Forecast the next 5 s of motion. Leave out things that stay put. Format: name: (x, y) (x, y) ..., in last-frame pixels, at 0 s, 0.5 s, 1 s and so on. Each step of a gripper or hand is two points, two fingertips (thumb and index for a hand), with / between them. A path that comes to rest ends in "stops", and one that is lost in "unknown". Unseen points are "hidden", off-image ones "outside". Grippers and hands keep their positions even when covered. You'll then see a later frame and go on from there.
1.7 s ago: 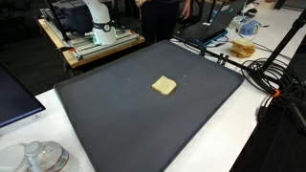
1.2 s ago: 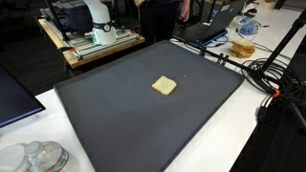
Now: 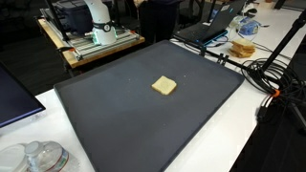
human hand on the left: (142, 1)/(138, 6) (142, 2)/(139, 6) (143, 2)/(139, 7) (143, 3)/(139, 7) (141, 3)/(137, 7) (140, 3)/(136, 8) (140, 3)/(136, 8) (151, 2)/(147, 7) (157, 3)/(153, 8) (154, 5)/(150, 11) (151, 7)/(147, 15)
human hand on the right: outside outside (177, 13)/(182, 19) (176, 12)/(180, 17) (175, 10)/(179, 14) (174, 9)/(177, 12) outside (178, 2)/(181, 5) (178, 3)/(181, 6) (177, 4)/(180, 9) (176, 6)/(179, 11)
gripper: outside outside outside outside outside outside (179, 27)/(181, 26) (181, 51)/(183, 51) (181, 58)/(183, 58) (184, 58)/(186, 59) (189, 62)/(191, 62)

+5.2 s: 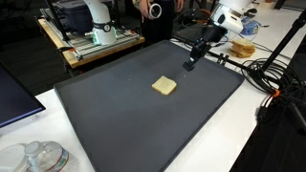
human hand on the left: (150, 8)/(146, 16) (145, 4)/(140, 10) (144, 3)/(140, 9) (143, 2)/(139, 8) outside outside outside outside outside outside outside
gripper: (189, 65)/(191, 65) (188, 68)/(191, 67) (185, 70)/(188, 68) (176, 78)/(179, 76) (169, 84)/(173, 81) (163, 89)/(167, 85) (157, 85)/(161, 82) (153, 73)/(157, 69) (148, 71)/(152, 68) (152, 63)/(155, 61) (156, 54)/(160, 53)

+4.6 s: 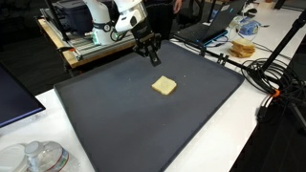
human hand on the left: outside outside (140, 1)/(136, 5) (141, 1)/(137, 5) (141, 2)/(138, 5) (142, 2)/(138, 6) (142, 2)/(138, 6) (145, 2)/(140, 6) (147, 2)/(142, 5) (148, 2)/(143, 6) (149, 3)/(144, 7)
gripper: (152, 62)/(156, 59) (157, 53)/(161, 51) (164, 46)/(168, 45) (166, 46)/(170, 46) (170, 50)/(174, 49) (175, 63)/(179, 62) (176, 74)/(179, 74) (174, 81)/(177, 81) stops

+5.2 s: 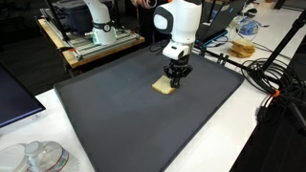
human hand on the left: (149, 3)/(144, 7) (146, 2)/(141, 7) (142, 2)/(138, 6) stops
gripper: (173, 83)/(177, 83) (173, 83)/(177, 83) (173, 83)/(177, 83) (174, 83)/(177, 83) (174, 83)/(177, 83) (174, 83)/(178, 83) (174, 83)/(178, 83) (174, 83)/(178, 83) (177, 84)/(180, 84) (177, 83)/(181, 83) (181, 78)/(185, 78)

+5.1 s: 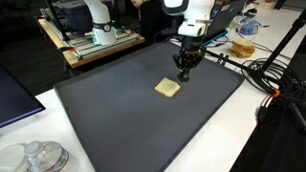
human hand on the left: (142, 2)/(138, 7) (143, 2)/(139, 7) (144, 2)/(140, 7) (145, 2)/(141, 7) (147, 2)/(143, 8) (148, 2)/(144, 8) (148, 2)/(144, 8) (146, 3)/(141, 8) (143, 3)/(138, 9) (141, 3)/(136, 8) outside
gripper: (182, 76)/(186, 76) (184, 69)/(187, 69) (186, 66)/(189, 66) (186, 66)/(189, 67) (187, 69)/(190, 71) (187, 77)/(190, 78) (186, 82)/(189, 82) (180, 87)/(184, 86) (178, 87)/(182, 85) (174, 93)/(178, 90) (163, 100)/(167, 97)

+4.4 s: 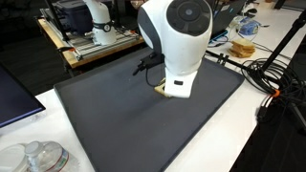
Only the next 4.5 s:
gripper: (175, 91)/(179, 88) (165, 99)/(169, 96) (157, 96)/(161, 94) (154, 90)/(158, 87) (152, 74)/(155, 72) (157, 56)/(161, 54) (166, 48)/(170, 46) (164, 51)/(168, 49) (172, 56)/(176, 54) (176, 70)/(180, 69)

